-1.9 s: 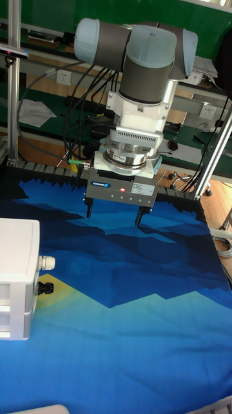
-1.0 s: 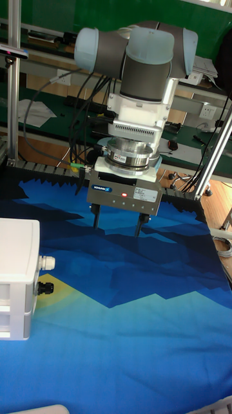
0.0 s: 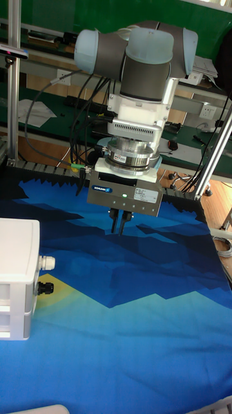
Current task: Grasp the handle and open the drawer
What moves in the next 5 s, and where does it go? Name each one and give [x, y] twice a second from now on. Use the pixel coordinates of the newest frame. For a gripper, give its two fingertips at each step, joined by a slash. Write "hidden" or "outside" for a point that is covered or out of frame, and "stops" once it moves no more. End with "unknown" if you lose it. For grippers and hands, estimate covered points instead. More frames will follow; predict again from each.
black two-finger gripper: [113, 233]/[120, 235] [113, 233]/[120, 235] [106, 234]/[111, 236] [95, 235]/[100, 237] [81, 238]/[86, 239] [71, 238]/[76, 241] [61, 239]/[66, 242] [66, 241]/[70, 244] [65, 241]/[69, 244] [65, 243]/[68, 245] [69, 247]/[72, 248]

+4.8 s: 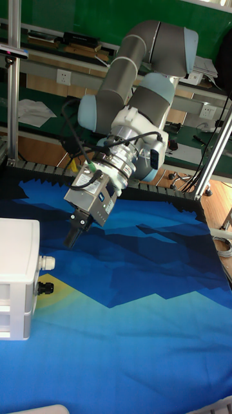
black two-finger gripper: [67, 246]/[70, 247] [72, 248]/[75, 250] [78, 251]/[80, 252] [83, 254]/[86, 255] [86, 255]/[88, 256] [87, 256]/[88, 257] [87, 256]/[89, 257] [87, 256]/[88, 257] [84, 254]/[85, 255] [86, 255]/[87, 256] [93, 258]/[94, 259]

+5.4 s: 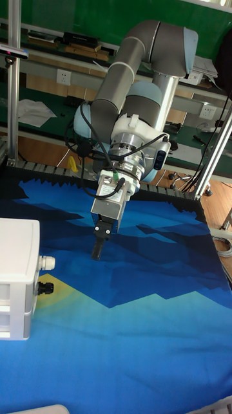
black two-finger gripper: [95, 259]/[96, 259] [94, 258]/[95, 259] [93, 258]/[94, 259] [92, 258]/[94, 259] [92, 258]/[93, 259] [91, 258]/[93, 259] [89, 258]/[90, 259] [81, 259]/[83, 260] [69, 256]/[71, 257] [57, 254]/[59, 255] [61, 257]/[63, 258]

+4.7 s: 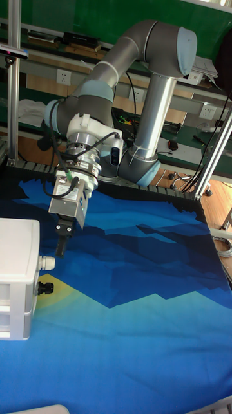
black two-finger gripper: [59, 256]/[61, 257] [63, 258]/[64, 259] [64, 258]/[65, 258] [64, 255]/[65, 256] [65, 251]/[66, 252] [61, 249]/[62, 250] [55, 247]/[56, 248] [49, 246]/[50, 246] [48, 247]/[49, 247] [50, 248]/[52, 248] [53, 250]/[54, 248]

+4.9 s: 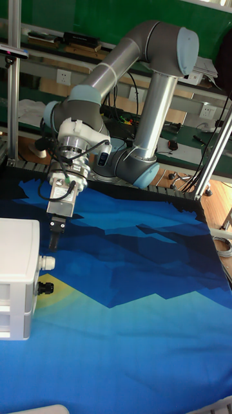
black two-finger gripper: [53, 250]/[54, 248] [53, 252]/[55, 248] [53, 253]/[55, 248] [52, 255]/[54, 249] [51, 255]/[54, 249] [51, 255]/[53, 250] [49, 255]/[52, 250] [48, 255]/[51, 250] [48, 255]/[51, 250] [49, 256]/[52, 250] [51, 256]/[53, 250]

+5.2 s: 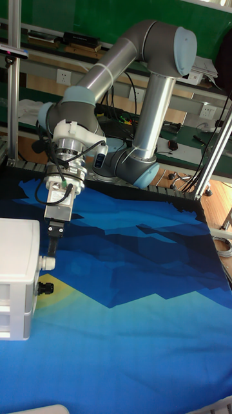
white plastic drawer unit: [18, 277] [18, 278] [18, 278] [18, 279] [18, 280] [18, 281] [18, 282] [18, 283] [18, 284] stops
black two-finger gripper: [51, 256]/[53, 250] [50, 259]/[52, 253] [50, 263]/[52, 256] [50, 267]/[52, 260] [49, 270]/[52, 262] [50, 271]/[53, 264] [51, 273]/[53, 265] [51, 274]/[54, 266] [52, 276]/[55, 268] [53, 278]/[55, 269] [53, 279]/[56, 271]

